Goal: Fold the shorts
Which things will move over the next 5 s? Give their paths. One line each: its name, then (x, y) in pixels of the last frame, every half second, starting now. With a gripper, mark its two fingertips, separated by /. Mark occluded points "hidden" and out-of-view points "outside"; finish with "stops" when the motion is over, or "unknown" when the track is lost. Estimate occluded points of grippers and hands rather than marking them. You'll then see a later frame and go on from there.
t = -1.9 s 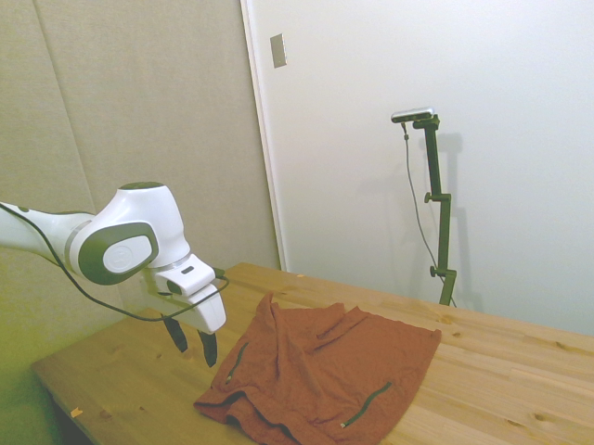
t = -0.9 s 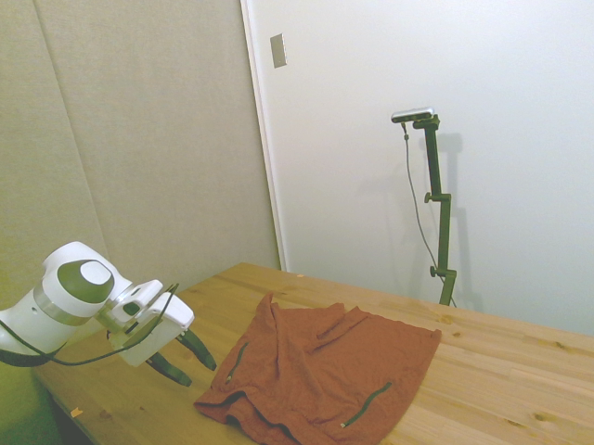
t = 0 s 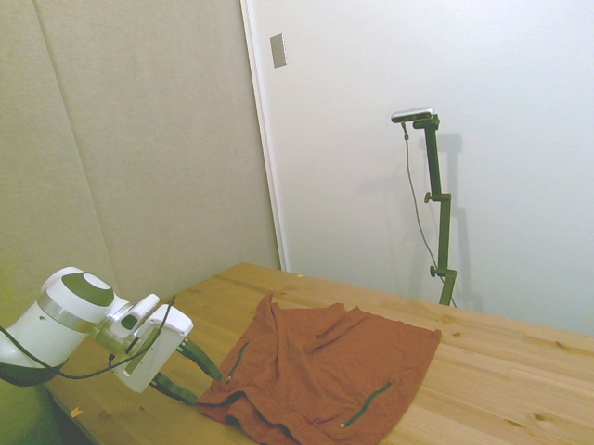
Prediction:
rust-orange shorts: (321, 371) (321, 371) (321, 371) (321, 371) (322, 370) (318, 369) (331, 369) (334, 373) stops
gripper: (217, 376)/(196, 398) (227, 379)/(208, 405) (224, 386)/(209, 406) (218, 394)/(210, 404) (212, 392)/(212, 393) (208, 360)/(208, 360) (260, 344)/(260, 344) (278, 353)/(278, 353) (311, 427)/(311, 427) (322, 435)/(314, 425) (283, 381)/(258, 371)

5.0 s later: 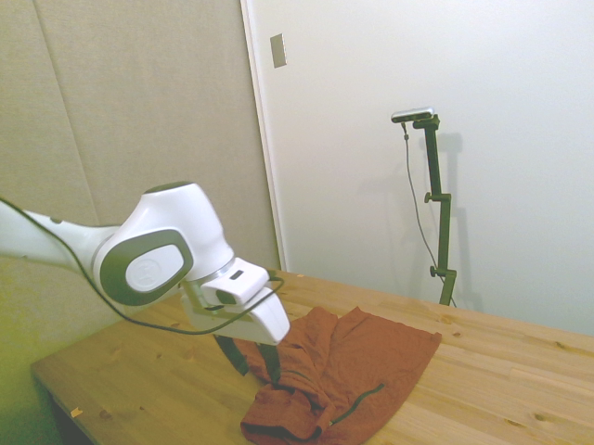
rust-orange shorts: (335, 374) (335, 374) (335, 374) (335, 374) (335, 374) (336, 374) (336, 373) (338, 373) (343, 372) (346, 374) (348, 375)
gripper: (283, 381)/(258, 371) (242, 339)/(213, 349) (246, 339)/(220, 356) (250, 341)/(225, 359) (263, 340)/(238, 355) (269, 342)/(247, 356) (262, 348)/(253, 353) (271, 329)/(270, 329) (313, 300)/(313, 300) (351, 299)/(351, 299) (387, 291)/(387, 291)

